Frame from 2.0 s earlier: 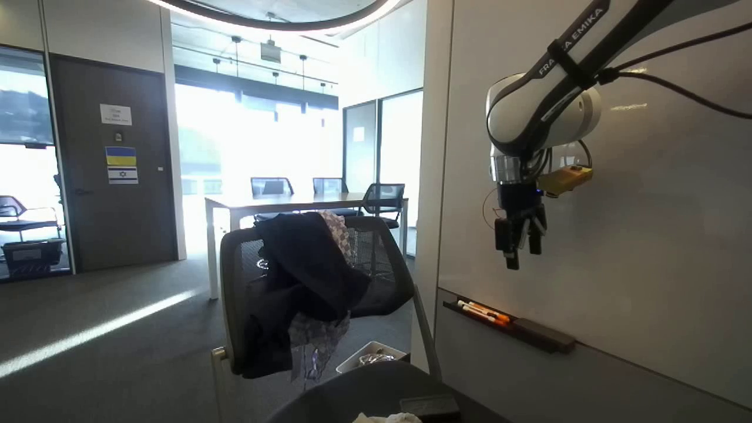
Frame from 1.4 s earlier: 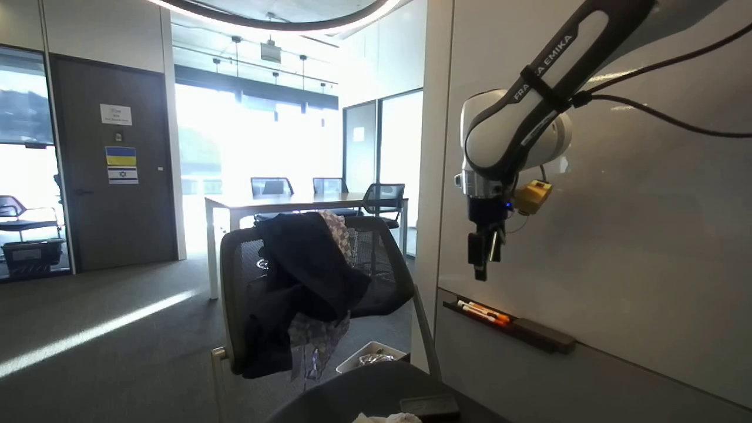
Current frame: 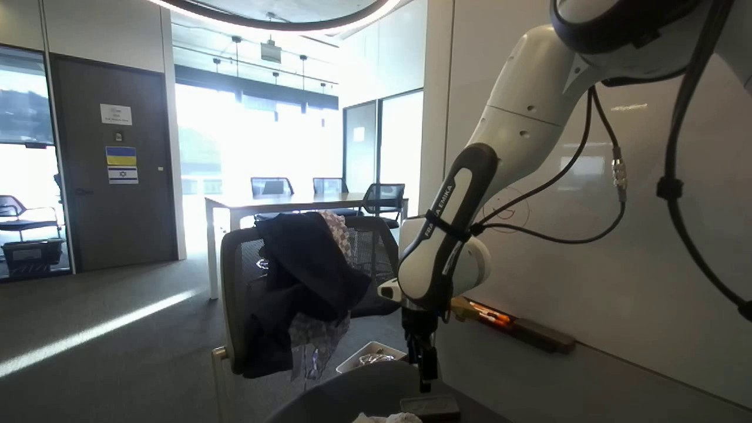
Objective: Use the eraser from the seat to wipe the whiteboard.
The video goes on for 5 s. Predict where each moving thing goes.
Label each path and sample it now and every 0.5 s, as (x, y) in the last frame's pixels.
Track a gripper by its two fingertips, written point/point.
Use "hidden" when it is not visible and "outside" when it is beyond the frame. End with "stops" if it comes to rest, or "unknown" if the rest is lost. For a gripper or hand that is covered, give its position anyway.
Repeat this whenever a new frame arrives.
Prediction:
dark whiteboard eraser: (429, 409) (429, 409) (429, 409) (429, 407) (435, 383) (452, 321) (468, 257) (486, 232) (506, 227) (517, 229) (517, 226)
gripper: (414, 362)/(426, 389) (417, 389)/(429, 416) (419, 397)/outside (424, 403)/outside (427, 392)/(432, 407) (451, 320)/(452, 334) (468, 242)/(467, 257) (488, 225)/(486, 243) (505, 207)/(503, 226) (512, 207)/(510, 226) (511, 205)/(508, 224)

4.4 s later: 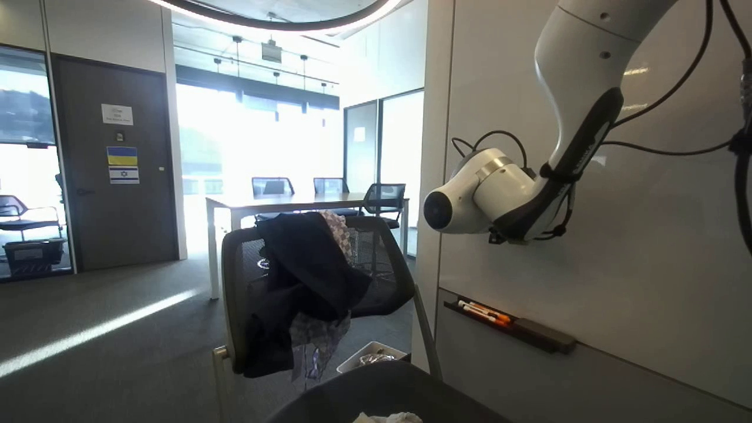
dark whiteboard eraser: (517, 229) (517, 226) (514, 203) (511, 176) (498, 208) (493, 235) (500, 223) (501, 220) (495, 228) (495, 227) (498, 223)
gripper: (512, 206)/(511, 225) (511, 206)/(508, 224) (513, 193)/(508, 211) (514, 159)/(508, 178) (499, 195)/(494, 213) (494, 228)/(491, 246) (502, 207)/(501, 225) (494, 198)/(491, 216) (490, 212)/(488, 229) (496, 218)/(495, 236) (499, 208)/(497, 226)

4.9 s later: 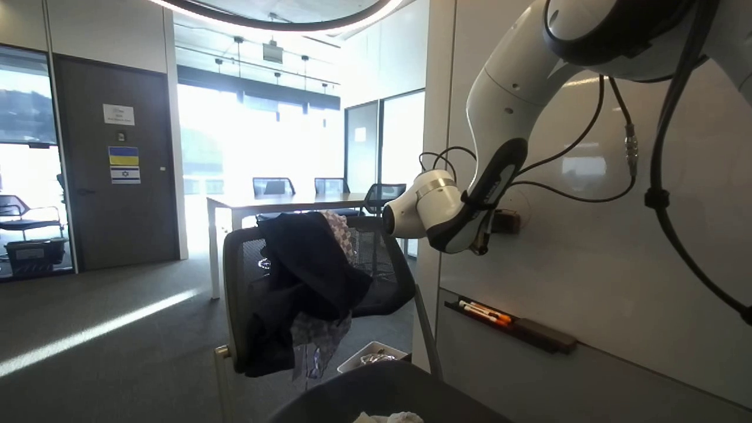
dark whiteboard eraser: (498, 221) (497, 229) (496, 237) (495, 246) (505, 250) (524, 238) (524, 228) (513, 222) (511, 220) (515, 220) (519, 221)
gripper: (498, 211)/(496, 229) (503, 201)/(499, 219) (502, 206)/(498, 224) (496, 237)/(493, 255) (502, 238)/(498, 256) (529, 220)/(522, 237) (540, 199)/(530, 216) (521, 190)/(514, 208) (501, 221)/(498, 238) (504, 229)/(501, 247) (523, 203)/(518, 221)

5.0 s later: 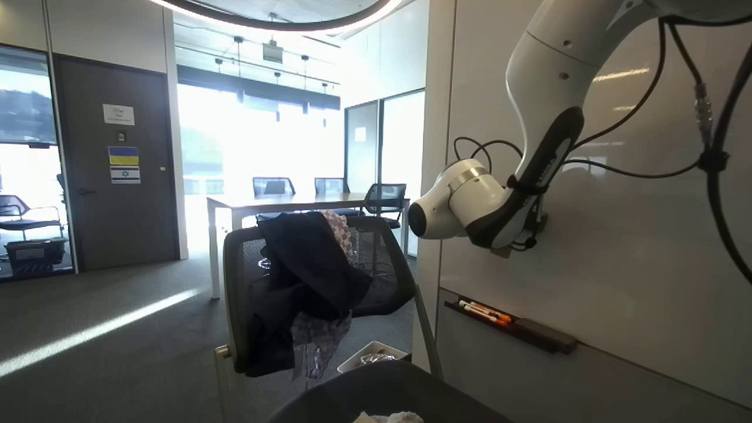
dark whiteboard eraser: (519, 221) (528, 186) (518, 175) (508, 206) (502, 238) (501, 237) (482, 265) (459, 300) (436, 336) (439, 369) (441, 399)
gripper: (523, 203)/(518, 221) (532, 166)/(525, 185) (519, 162)/(514, 182) (508, 194)/(506, 213) (503, 230)/(502, 248) (501, 230)/(498, 247) (487, 219)/(485, 236) (445, 245)/(446, 263) (430, 327)/(435, 346) (434, 387)/(442, 406) (435, 374)/(444, 399)

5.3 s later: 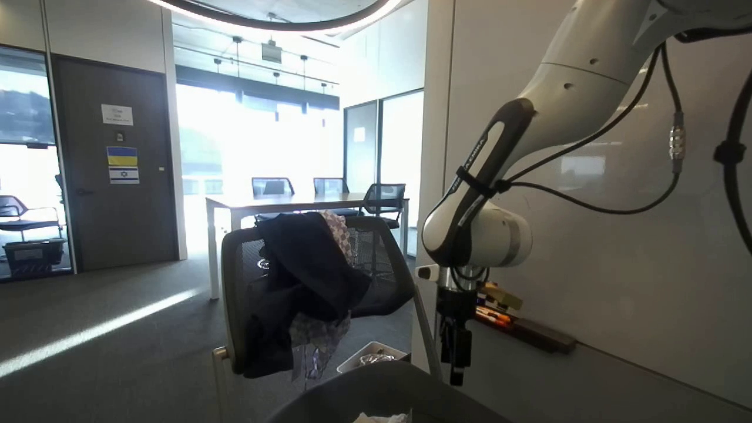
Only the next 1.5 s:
gripper: (447, 362)/(457, 383) (475, 315)/(492, 327) (498, 260)/(526, 270) (509, 217)/(539, 231)

